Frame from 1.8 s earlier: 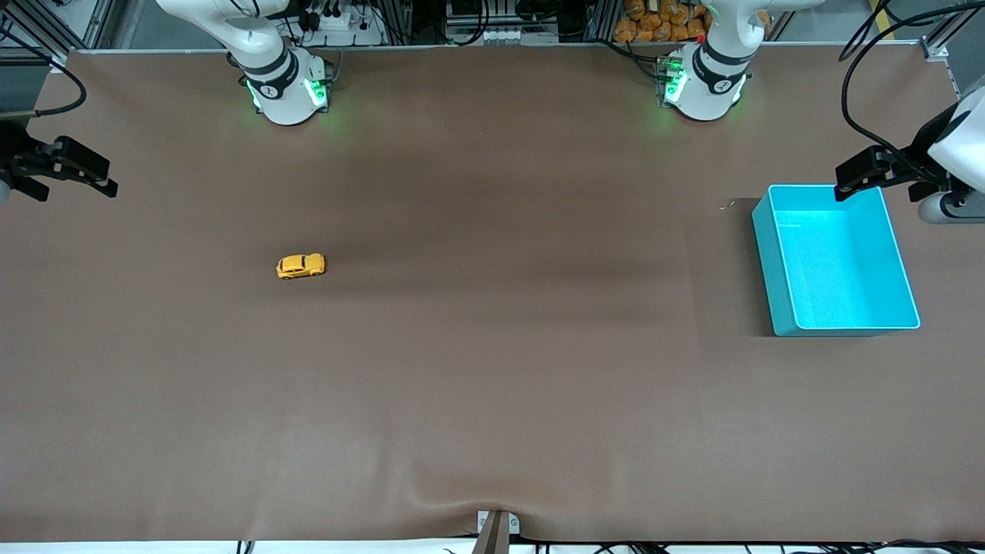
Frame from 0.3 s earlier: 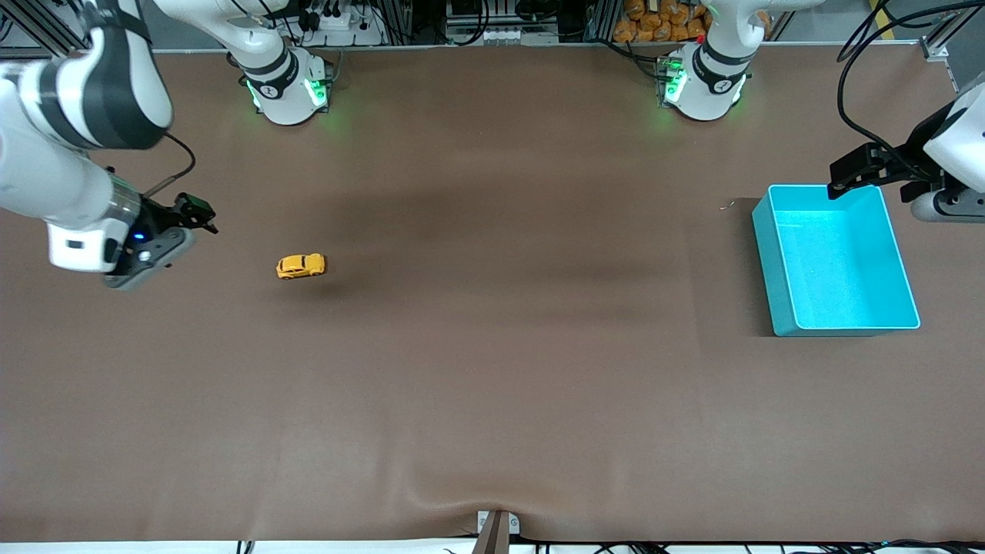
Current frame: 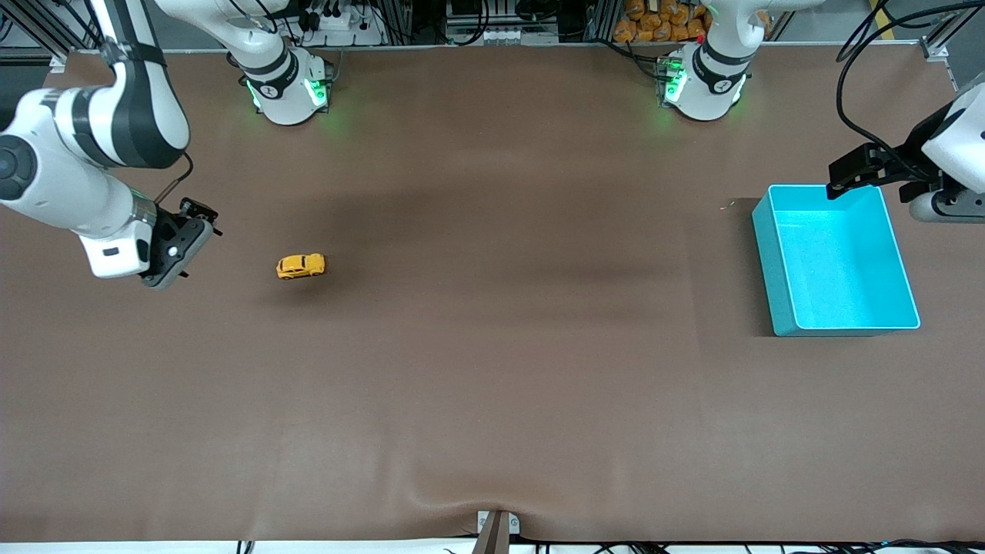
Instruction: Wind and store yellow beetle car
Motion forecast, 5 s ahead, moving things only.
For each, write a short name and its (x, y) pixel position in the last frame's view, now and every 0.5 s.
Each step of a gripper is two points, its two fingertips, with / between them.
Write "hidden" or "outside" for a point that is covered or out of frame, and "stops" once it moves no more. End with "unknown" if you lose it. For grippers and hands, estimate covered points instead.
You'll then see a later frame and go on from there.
yellow beetle toy car: (302, 266) (302, 266) (302, 266) (302, 266) (302, 266) (302, 266) (302, 266) (299, 266) (288, 267) (270, 268) (259, 268)
robot's left gripper: (832, 194)/(898, 196) (834, 195)/(900, 197) (836, 195)/(902, 196) (838, 195)/(904, 196) (844, 196)/(911, 196) (845, 195)/(910, 194) (845, 193)/(910, 192) (847, 190)/(912, 187) stops
robot's right gripper: (185, 272)/(216, 234) (230, 279)/(248, 239) (274, 286)/(284, 248) (294, 282)/(299, 247) (299, 280)/(303, 251) (301, 275)/(304, 254) (301, 274)/(303, 256) (300, 274)/(303, 256) (290, 274)/(293, 257) (270, 276)/(273, 258) (258, 276)/(260, 259)

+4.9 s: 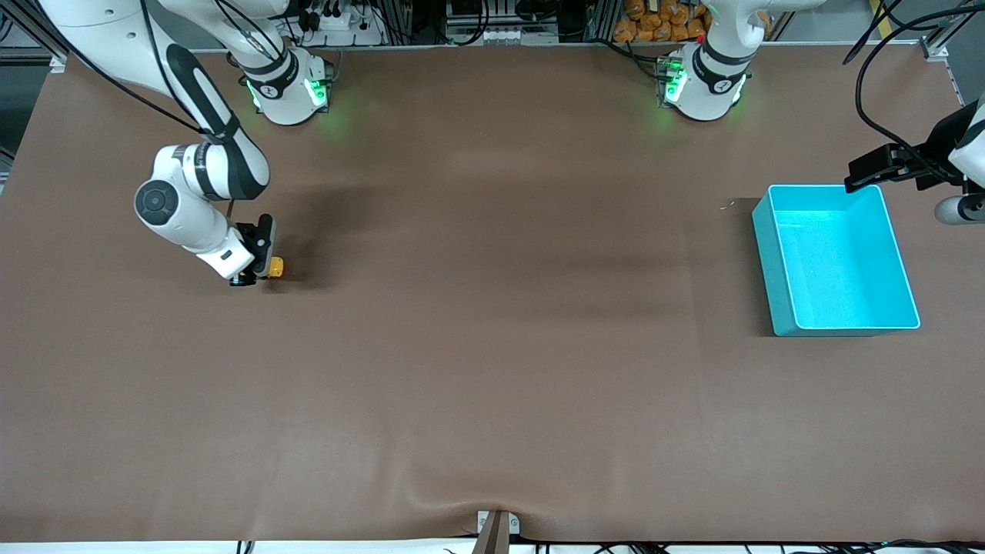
yellow beetle toy car: (260, 268) (250, 268) (240, 269) (242, 269) (254, 268) (353, 265) (555, 246) (719, 223) (723, 222) stops
robot's left gripper: (850, 187)/(914, 184) (850, 187)/(915, 184) (851, 188)/(915, 185) (851, 188)/(915, 185) (851, 188)/(915, 185) (851, 189)/(915, 185) (850, 189)/(915, 185) (850, 189)/(915, 185) (828, 193)/(889, 186) (771, 251)/(816, 228) (747, 271)/(763, 231)
robot's right gripper: (259, 276)/(262, 259) (246, 277)/(249, 260) (237, 277)/(240, 260) (230, 278)/(234, 260) (225, 289)/(232, 256) (214, 293)/(223, 258) (188, 287)/(198, 250) (170, 282)/(180, 243) (130, 287)/(145, 246) (113, 298)/(142, 255) (113, 299)/(155, 261)

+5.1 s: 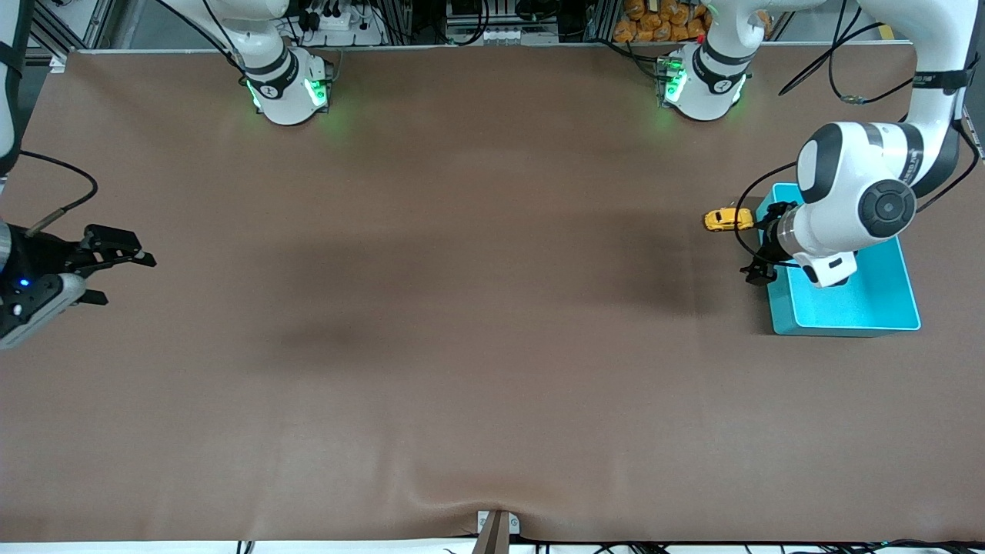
yellow beetle toy car: (728, 220) (728, 220) (728, 220) (728, 220) (728, 220) (728, 220) (729, 223) (724, 233) (737, 243) (790, 243) (832, 241)
robot's left gripper: (746, 270)/(757, 228) (737, 260)/(739, 220) (736, 246)/(737, 207) (736, 238)/(735, 200) (732, 235)/(730, 199) (731, 231)/(729, 207) (731, 229)/(730, 212) (724, 243)/(724, 226) (729, 250)/(734, 232) (780, 246)/(795, 233) (824, 239)/(845, 232)
robot's right gripper: (107, 297)/(152, 262) (63, 273)/(118, 244) (46, 238)/(107, 221) (77, 220)/(134, 215) stops

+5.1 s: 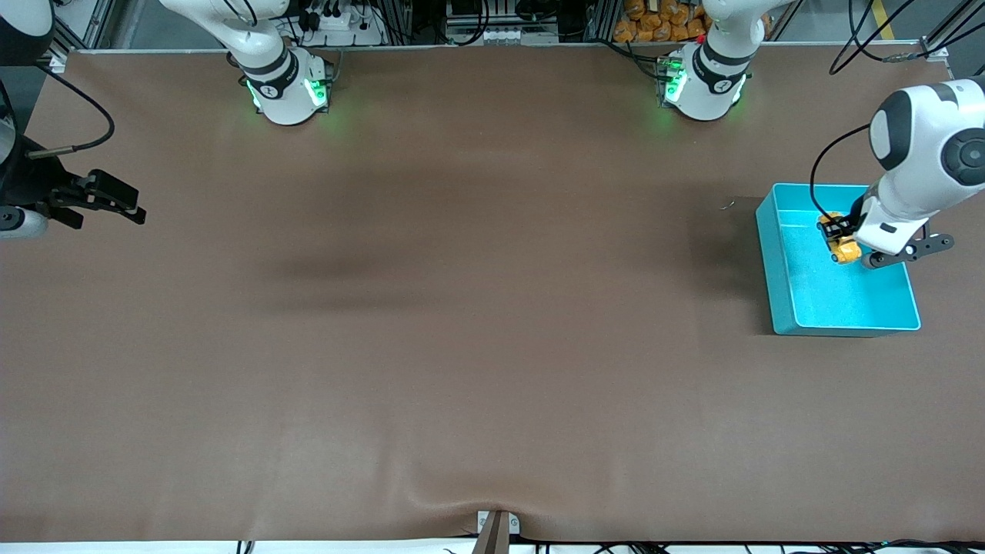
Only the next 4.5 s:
yellow beetle toy car: (839, 240) (833, 251) (823, 259) (816, 262) stops
robot's left gripper: (829, 238)/(851, 231) (826, 250)/(846, 245) (815, 258)/(835, 254) (810, 259)/(830, 257) (809, 259)/(828, 256) (802, 261)/(843, 255) (836, 260)/(885, 250) (879, 231)/(939, 219) (837, 193)/(905, 188) (794, 157)/(865, 157)

